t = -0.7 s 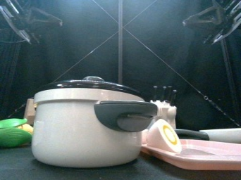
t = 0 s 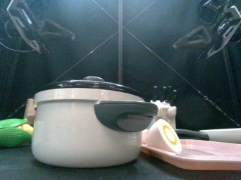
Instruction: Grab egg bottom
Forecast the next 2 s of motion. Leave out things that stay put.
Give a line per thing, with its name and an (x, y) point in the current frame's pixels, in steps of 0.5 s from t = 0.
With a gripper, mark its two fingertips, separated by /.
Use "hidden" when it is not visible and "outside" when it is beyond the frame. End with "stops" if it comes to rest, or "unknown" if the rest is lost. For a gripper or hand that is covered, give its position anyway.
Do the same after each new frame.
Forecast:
left gripper: (74, 36)/(73, 39) (78, 51)/(78, 54) (79, 54)/(78, 57) (80, 57)/(79, 60) (80, 59)/(79, 62)
right gripper: (174, 45)/(175, 47) (161, 69)/(163, 71) (152, 91)/(155, 95) (144, 113)/(146, 119) (139, 126)/(142, 133)

